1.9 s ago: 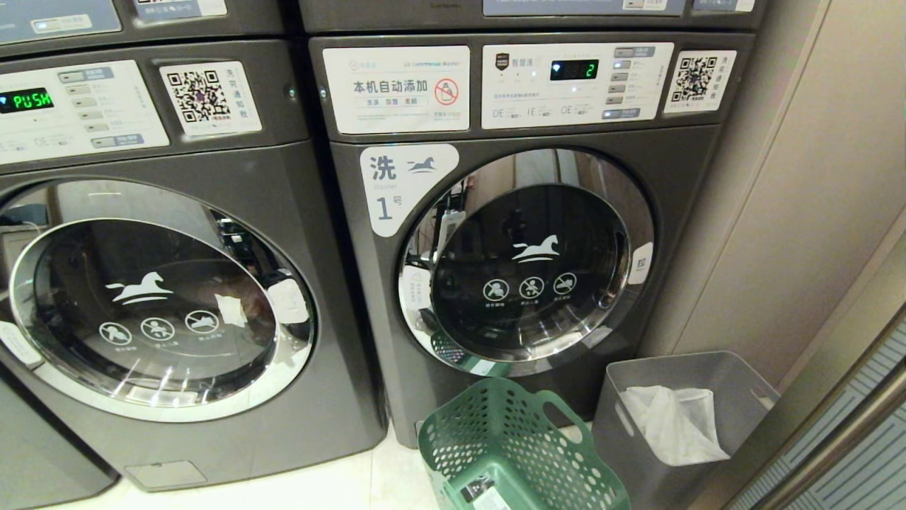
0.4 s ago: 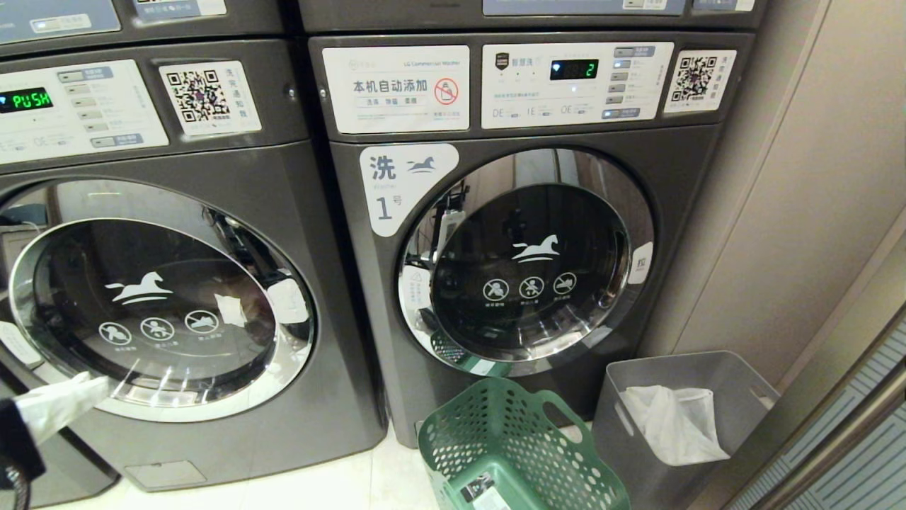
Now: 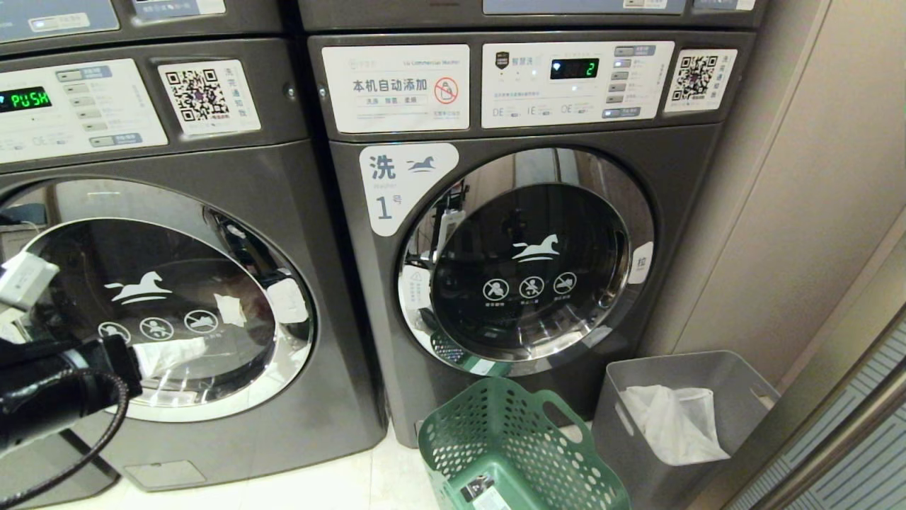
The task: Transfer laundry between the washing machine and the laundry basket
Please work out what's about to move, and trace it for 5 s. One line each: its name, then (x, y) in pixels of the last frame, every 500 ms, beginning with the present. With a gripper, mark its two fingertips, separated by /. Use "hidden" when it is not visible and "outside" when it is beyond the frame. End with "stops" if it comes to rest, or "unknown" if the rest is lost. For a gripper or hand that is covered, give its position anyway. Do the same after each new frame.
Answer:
left gripper: (204, 348)/(190, 341) (229, 340)/(218, 333) (248, 320)/(238, 313) (264, 320)/(254, 312) (280, 319)/(270, 312) (288, 317)/(278, 311) (292, 312)/(283, 307) (298, 313)/(288, 307) (301, 313)/(291, 307) (301, 316)/(291, 310) (299, 321)/(289, 315)

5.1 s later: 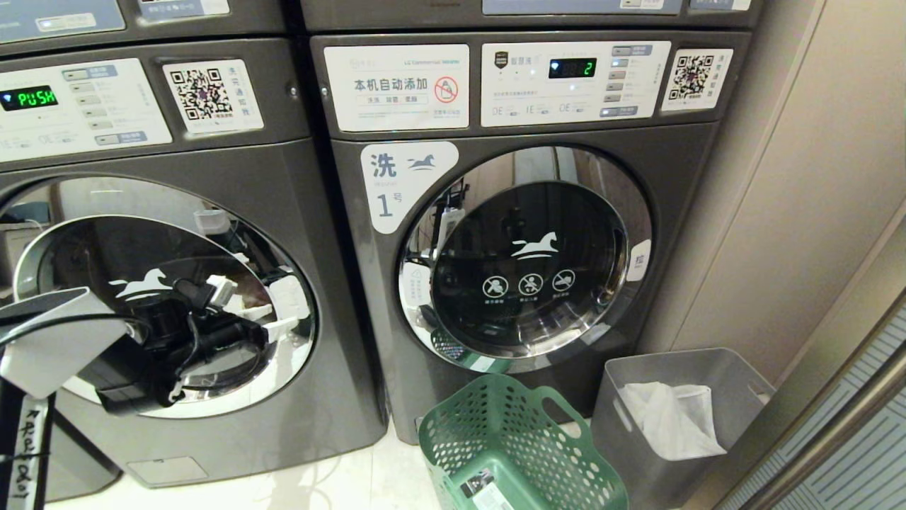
left gripper: (299, 322)/(289, 316) (303, 314)/(293, 308) (304, 312)/(294, 307) (304, 313)/(294, 307) (304, 315)/(294, 310) (304, 317)/(294, 312) (304, 314)/(294, 308) (314, 309)/(304, 303) stops

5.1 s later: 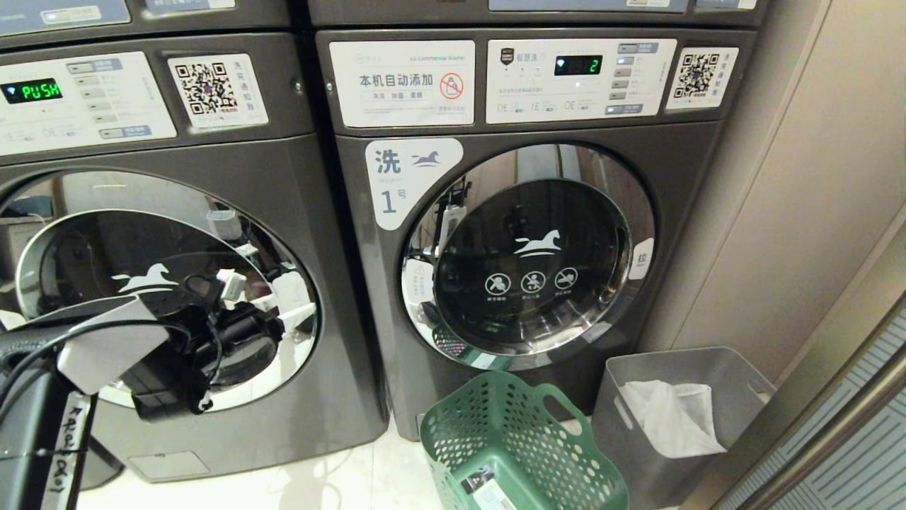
round glass washer door: (156, 293) (157, 296) (156, 299) (153, 299) (151, 300) (145, 305) (134, 315) (123, 327) (101, 353) (70, 391) (36, 404)
left gripper: (316, 310)/(307, 305) (316, 321)/(307, 315) (314, 324)/(306, 318) (308, 329)/(300, 322) (300, 331)/(291, 324) (290, 334)/(280, 327) (280, 340)/(270, 333) outside outside outside (52, 220)/(40, 210)

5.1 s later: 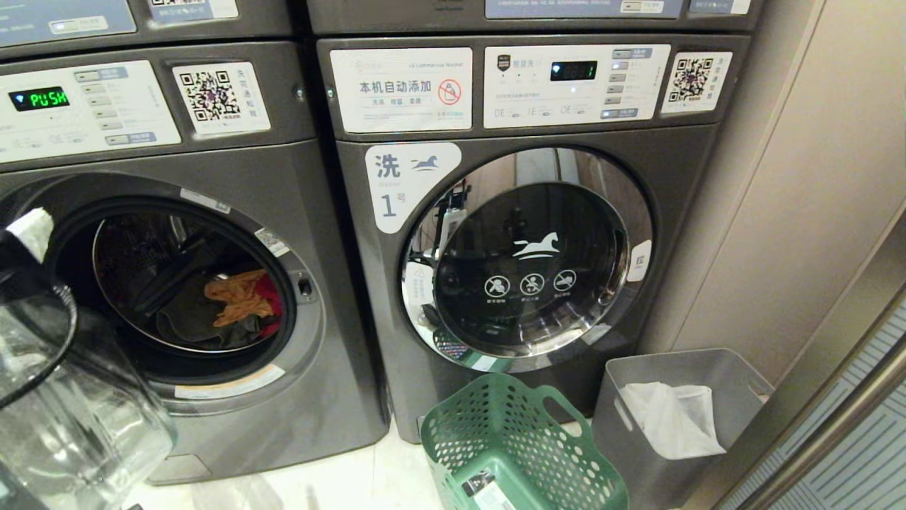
round glass washer door: (31, 405) (12, 412) (5, 416) (2, 423) (0, 432) (0, 432) (0, 432) (0, 432) (2, 431) (8, 426) (13, 419)
left gripper: (52, 220)/(40, 210) (85, 269)/(71, 258) (34, 315)/(21, 303) outside outside outside (88, 469)/(76, 456) outside outside outside outside

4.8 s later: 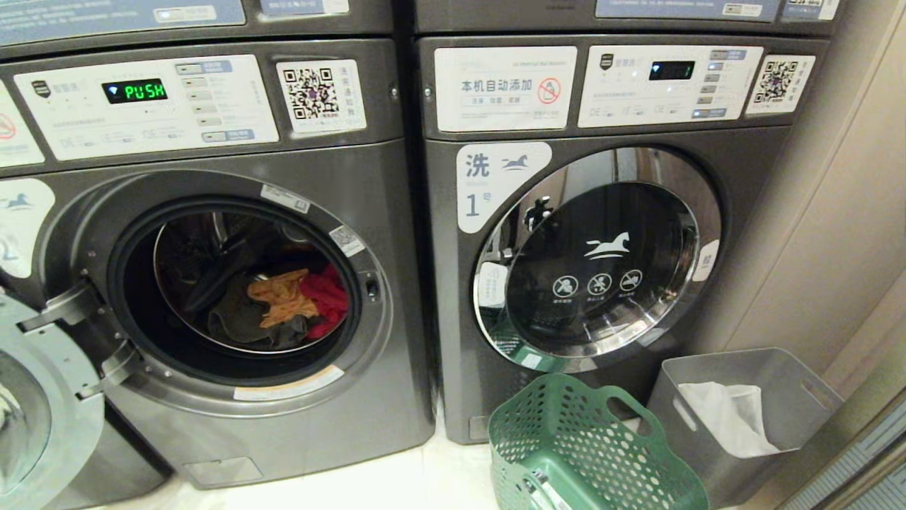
round glass washer door: (11, 422) (17, 414) (29, 405) (39, 397) (72, 369) (199, 310) (307, 274) (332, 277) (317, 299) stops

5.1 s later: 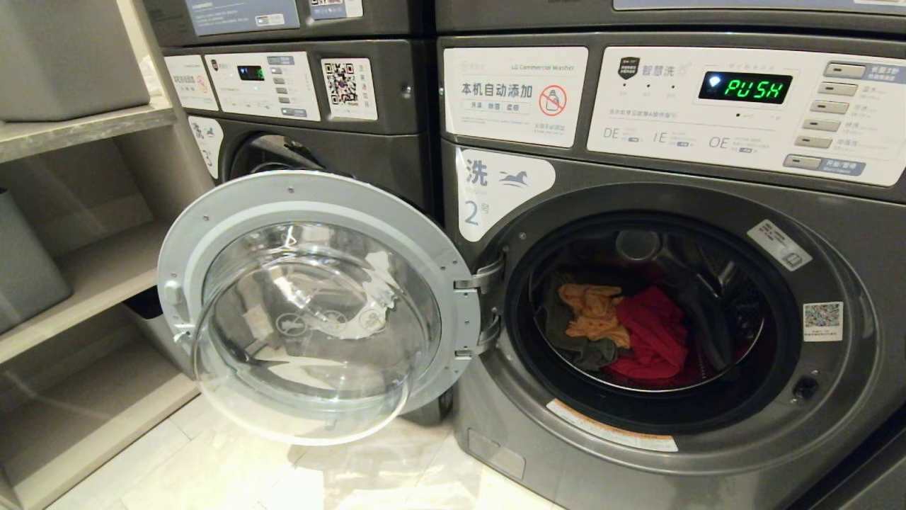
round glass washer door: (316, 303) (314, 301) (309, 293) (281, 269) (253, 244) (226, 220) (213, 212) (201, 204) stops

